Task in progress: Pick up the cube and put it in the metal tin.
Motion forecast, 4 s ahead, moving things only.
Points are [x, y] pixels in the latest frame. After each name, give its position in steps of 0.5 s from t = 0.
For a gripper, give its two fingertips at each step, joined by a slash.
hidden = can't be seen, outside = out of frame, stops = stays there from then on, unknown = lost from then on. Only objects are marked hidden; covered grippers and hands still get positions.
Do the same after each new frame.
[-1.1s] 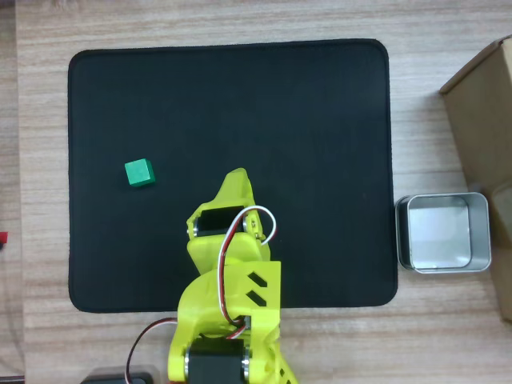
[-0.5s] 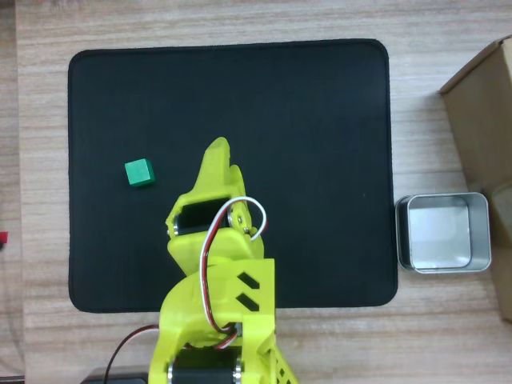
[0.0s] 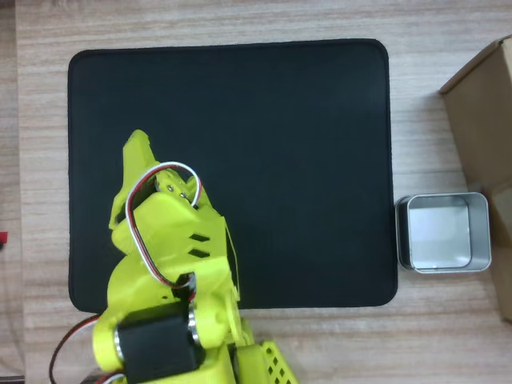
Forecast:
green cube: hidden [140, 173] hidden hidden [220, 134] [365, 168] [461, 214] [461, 219] [462, 222]
gripper: [184, 172]/[144, 135] [157, 193]/[129, 146] [154, 196]/[137, 169] [158, 169]/[151, 158] [220, 126]/[217, 112] [377, 174]/[382, 161] [487, 232]/[494, 219] [466, 220]/[489, 153] [381, 129]/[380, 111]

